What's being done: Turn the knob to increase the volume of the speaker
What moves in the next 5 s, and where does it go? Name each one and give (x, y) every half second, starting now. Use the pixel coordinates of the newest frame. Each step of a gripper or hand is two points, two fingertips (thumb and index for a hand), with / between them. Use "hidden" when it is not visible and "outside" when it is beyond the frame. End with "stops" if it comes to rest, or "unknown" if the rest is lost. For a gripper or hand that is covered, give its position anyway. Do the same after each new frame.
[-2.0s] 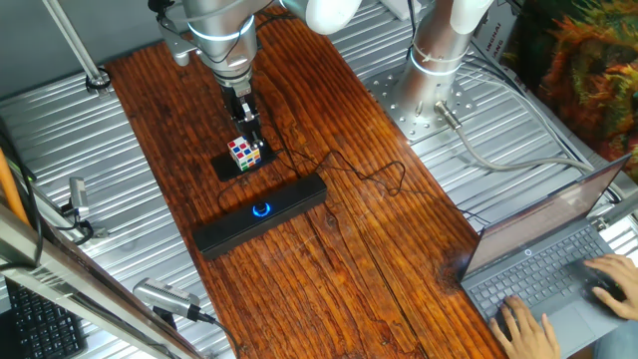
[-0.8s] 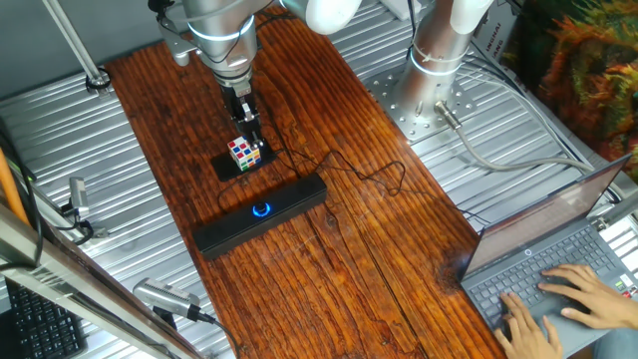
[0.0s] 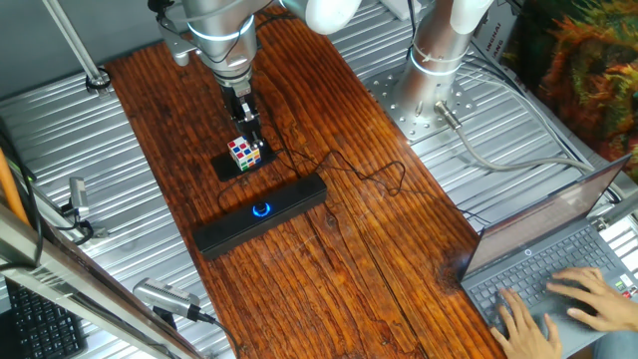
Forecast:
hand on the right: (569, 311)/(547, 286) (565, 298)/(549, 278) (567, 306)/(550, 294) (570, 286)/(555, 267) (570, 288)/(554, 274) (567, 293)/(549, 277) (568, 288)/(552, 267) (572, 276)/(561, 250) (571, 278)/(562, 252) (571, 282)/(558, 262) (564, 295)/(545, 280)
gripper: (255, 147)/(237, 115) (255, 147)/(237, 115) (255, 147)/(237, 116) (253, 141)/(242, 125) (247, 135)/(246, 133) stops

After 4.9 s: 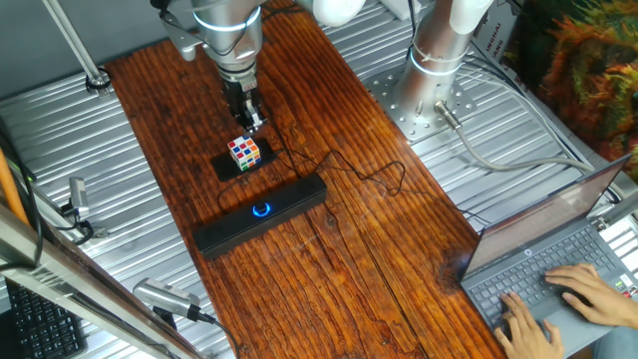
hand on the right: (563, 294)/(545, 278) (569, 296)/(548, 283) (581, 291)/(566, 274) (586, 291)/(572, 270) (580, 296)/(563, 274) (578, 302)/(559, 280) (583, 291)/(568, 268) (570, 295)/(555, 271) (561, 298)/(546, 273) (563, 294)/(550, 267) (565, 289)/(554, 261)
gripper: (249, 134)/(249, 134) (250, 133)/(250, 133) (249, 142)/(249, 142) (256, 165)/(256, 165) (256, 180)/(256, 180) (257, 186)/(257, 186) stops

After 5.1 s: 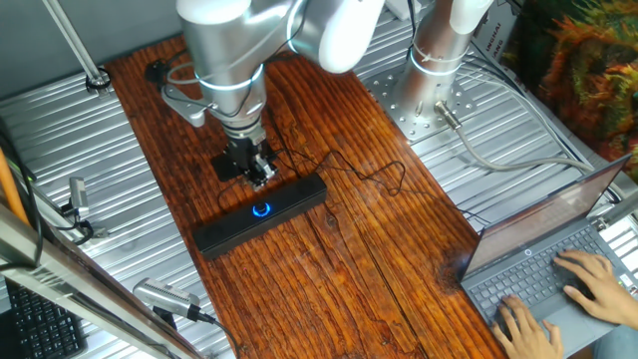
hand on the left: (545, 321)/(514, 296) (543, 322)/(514, 296) (538, 321)/(505, 296) (536, 318)/(496, 293) (538, 319)/(499, 292) (542, 322)/(506, 293) (545, 324)/(513, 295) (547, 322)/(518, 298) (553, 317)/(526, 282) (546, 320)/(514, 290) (534, 319)/(493, 297)
hand on the right: (565, 288)/(554, 259) (580, 279)/(570, 260) (584, 277)/(574, 259) (581, 280)/(572, 258) (578, 282)/(570, 258) (577, 285)/(567, 258) (573, 287)/(562, 259) (561, 290)/(547, 268) (558, 300)/(540, 288) (567, 301)/(550, 285) (579, 289)/(568, 264)
gripper: (257, 187)/(257, 187) (263, 183)/(263, 183) (262, 192)/(262, 192) (262, 192)/(262, 192) (262, 192)/(262, 192) (259, 195)/(259, 195) (258, 196)/(258, 196) (258, 199)/(258, 199) stops

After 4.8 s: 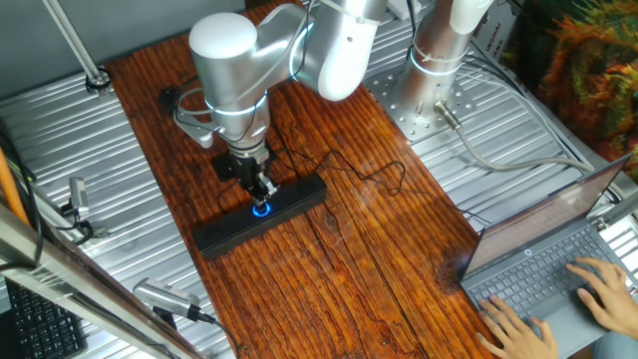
hand on the left: (534, 320)/(493, 298) (534, 318)/(493, 296) (534, 317)/(493, 293) (534, 315)/(493, 290) (541, 318)/(505, 287) (545, 319)/(505, 289) (546, 319)/(510, 292) (546, 319)/(514, 296) (546, 319)/(514, 296) (545, 318)/(522, 301) (546, 317)/(533, 307)
hand on the right: (579, 290)/(567, 266) (580, 286)/(569, 262) (580, 282)/(570, 257) (581, 278)/(571, 252) (605, 308)/(590, 292) (604, 306)/(589, 288) (603, 307)/(587, 287) (602, 307)/(586, 285) stops
gripper: (260, 202)/(260, 202) (260, 203)/(260, 203) (260, 203)/(260, 203) (260, 203)/(260, 203) (262, 205)/(257, 202) (269, 209)/(250, 195) (271, 211)/(247, 192) (270, 211)/(249, 194) (268, 210)/(251, 196) stops

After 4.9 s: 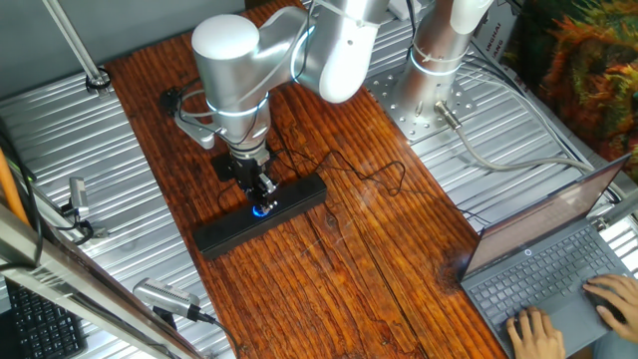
hand on the left: (545, 315)/(534, 308) (551, 324)/(530, 304) (553, 328)/(529, 300) (549, 323)/(525, 292) (547, 322)/(518, 286) (545, 324)/(516, 289) (541, 322)/(507, 295) (535, 318)/(495, 295) (542, 319)/(510, 296) (545, 321)/(520, 299) (544, 321)/(519, 300)
hand on the right: (598, 307)/(584, 286) (594, 302)/(582, 282) (584, 290)/(570, 270) (567, 283)/(549, 265) (562, 294)/(542, 277) (569, 290)/(552, 271) (576, 284)/(564, 262) (575, 285)/(565, 262) (580, 312)/(563, 294) (588, 332)/(566, 321) (589, 332)/(571, 325)

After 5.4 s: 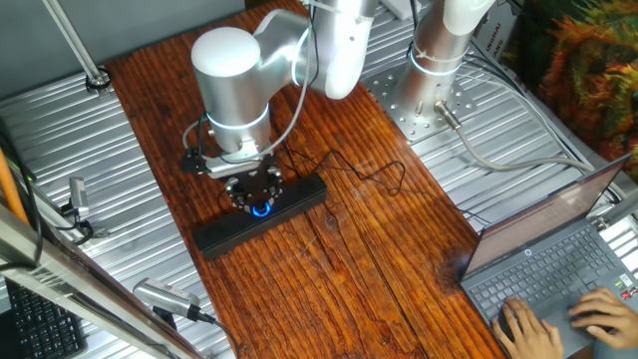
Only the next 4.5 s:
hand on the right: (588, 329)/(572, 324) (587, 328)/(569, 318) (590, 339)/(572, 333) (592, 340)/(574, 334) (591, 339)/(574, 333) (590, 342)/(572, 336) (587, 338)/(571, 330) (586, 321)/(570, 310) (569, 280)/(554, 265) (563, 287)/(543, 274)

